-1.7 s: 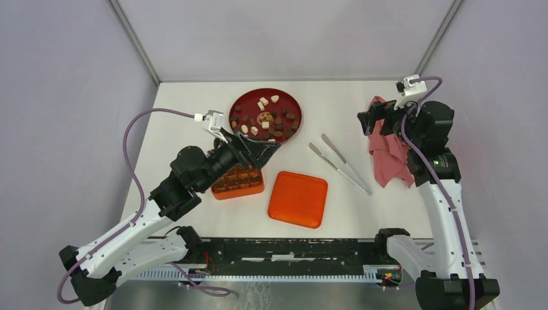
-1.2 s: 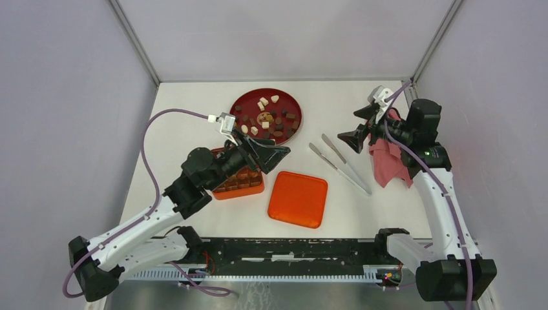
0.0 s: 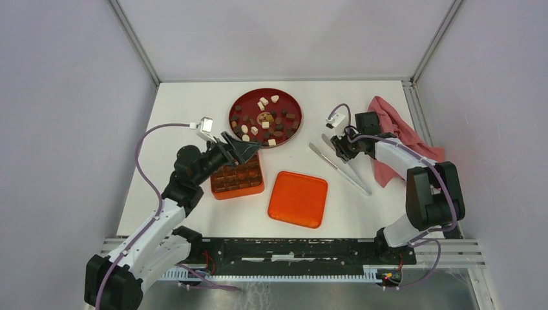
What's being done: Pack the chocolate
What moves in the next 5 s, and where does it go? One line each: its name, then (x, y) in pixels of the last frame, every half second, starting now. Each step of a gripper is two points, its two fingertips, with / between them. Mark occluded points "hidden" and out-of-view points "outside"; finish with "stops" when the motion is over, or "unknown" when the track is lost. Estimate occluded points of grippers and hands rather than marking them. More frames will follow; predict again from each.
metal tongs with white handle: (340, 163) (341, 162) (342, 161) (339, 157) (325, 156) (318, 160) (316, 163) (315, 164) (313, 165) (301, 159) (295, 155)
robot's left gripper: (250, 146)/(260, 144) (255, 146)/(264, 145) (263, 149)/(271, 149) (277, 156)/(282, 161) (288, 151)/(291, 165) (308, 159)/(313, 172) (319, 153)/(322, 159) (319, 157)/(321, 164) (320, 162)/(320, 162) (295, 151)/(295, 151) (291, 148)/(291, 148)
robot's right gripper: (337, 154)/(342, 149) (338, 159)/(341, 156) (340, 159)/(342, 157) (338, 152)/(338, 152) (320, 153)/(320, 153) (312, 159)/(312, 159) (310, 163)/(310, 163) (310, 163)/(310, 163) (311, 165)/(310, 163) (317, 166)/(317, 147) (307, 178)/(304, 159)

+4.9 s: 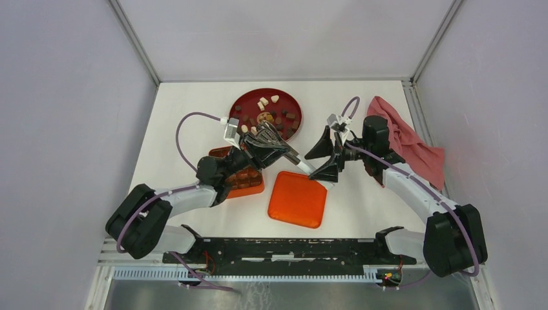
metal tongs with white handle: (295, 155) (299, 154) (299, 154) (300, 154) (301, 155) (302, 156) (302, 156) (303, 155) (305, 150) (312, 135) (311, 126)
robot's left gripper: (289, 147)/(289, 147) (298, 147)/(298, 147) (297, 144)/(297, 144) (291, 140)/(291, 140) (292, 141)/(292, 141) (297, 145)/(297, 145) (297, 143)/(297, 144) (289, 140)/(290, 146) (269, 144)/(275, 150) (242, 135)/(259, 139) (230, 143)/(249, 148)
robot's right gripper: (308, 177)/(305, 158) (301, 179)/(297, 165) (301, 177)/(297, 166) (301, 178)/(297, 166) (301, 178)/(297, 168) (300, 175)/(297, 169) (300, 174)/(298, 169) (300, 173)/(298, 168) (303, 168)/(302, 162) (309, 149)/(313, 142) (309, 132)/(314, 125)

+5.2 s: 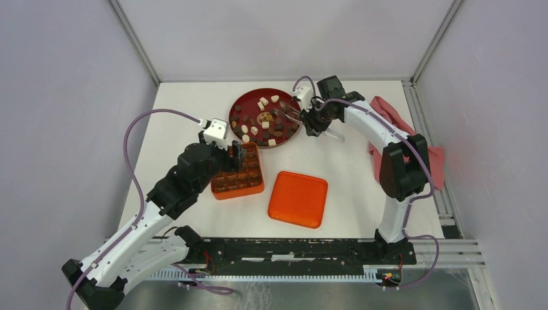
metal tongs with white handle: (311, 122) (310, 127) (310, 132) (309, 135) (310, 135) (310, 135) (310, 132) (310, 129) (307, 126) (300, 131) (288, 144)
dark chocolate piece: (279, 128) (279, 128) (279, 128) (279, 128) (279, 128) (279, 128) (280, 124) (278, 120) (273, 116) (264, 121) (251, 139)
robot's left gripper: (226, 144)/(245, 149) (224, 144)/(243, 150) (224, 144)/(243, 150) (225, 145)/(244, 151) (226, 145)/(245, 151) (226, 145)/(245, 151) (226, 145)/(245, 151) (226, 145)/(244, 151) (225, 144)/(243, 151) (220, 143)/(239, 148) (213, 141)/(233, 146)
robot's right gripper: (308, 134)/(313, 127) (309, 140)/(313, 134) (309, 142)/(313, 137) (309, 145)/(312, 139) (311, 146)/(315, 140) (310, 144)/(314, 140) (310, 142)/(313, 138) (311, 139)/(314, 135) (307, 137)/(310, 132) (299, 143)/(301, 137) (290, 155)/(291, 148)

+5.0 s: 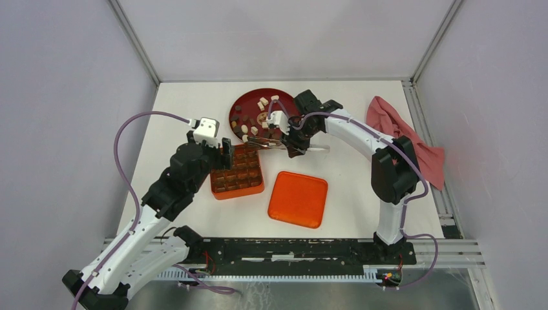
metal tongs with white handle: (288, 145) (288, 148) (287, 148) (287, 148) (286, 147) (298, 135) (311, 128) stops
dark chocolate piece: (250, 140) (251, 145) (251, 148) (251, 150) stops
robot's right gripper: (290, 155)/(291, 149) (290, 156)/(291, 150) (290, 157)/(291, 150) (290, 157)/(291, 150) (289, 156)/(290, 149) (293, 146)/(294, 140) (312, 136)/(315, 131) (311, 138)/(314, 132) stops

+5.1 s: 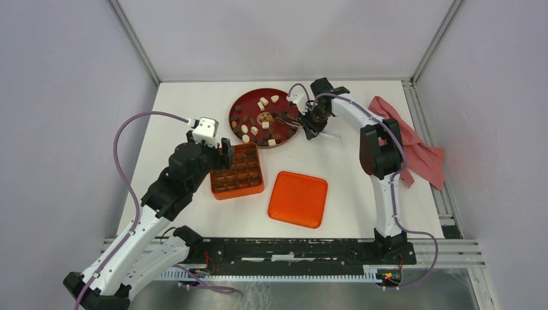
metal tongs with white handle: (308, 128) (308, 128) (306, 129) (292, 139) (280, 146) (274, 146) (271, 148) (273, 154) (273, 153) (272, 152) (282, 140)
dark chocolate piece: (278, 121) (278, 121) (273, 118) (255, 130) (240, 140) (237, 143) (235, 146) (237, 153) stops
robot's left gripper: (213, 142)/(233, 146) (213, 142)/(233, 146) (208, 142)/(232, 146) (207, 141)/(233, 145) (206, 132)/(232, 135) (196, 138)/(223, 140) stops
robot's right gripper: (308, 138)/(311, 133) (308, 138)/(311, 134) (306, 138)/(309, 133) (298, 147)/(299, 141) (279, 161)/(280, 154) (271, 155)/(272, 148) (277, 161)/(278, 155) (278, 163)/(279, 156) (277, 162)/(278, 155) (276, 161)/(277, 153) (279, 152)/(280, 145)

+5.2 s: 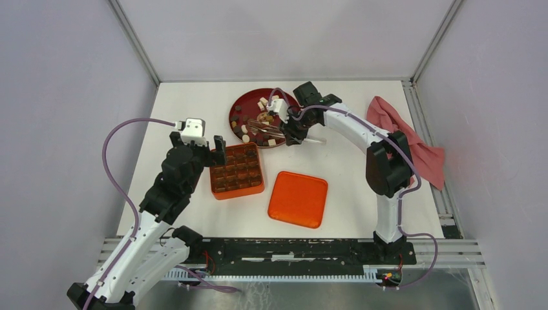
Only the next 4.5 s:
metal tongs with white handle: (287, 134) (299, 127) (305, 124) (312, 125) (319, 121) (320, 120) (318, 122) (317, 122) (313, 121) (309, 124)
robot's left gripper: (196, 138)/(223, 141) (198, 140)/(224, 142) (197, 144)/(223, 146) (199, 144)/(225, 147) (205, 143)/(231, 148) stops
robot's right gripper: (287, 144)/(289, 137) (298, 137)/(301, 131) (305, 135)/(308, 130) (310, 136)/(313, 130) (322, 134)/(326, 128) (319, 131)/(323, 126) (318, 131)/(322, 125) (319, 133)/(322, 128) (314, 131)/(317, 126) (309, 135)/(311, 131)

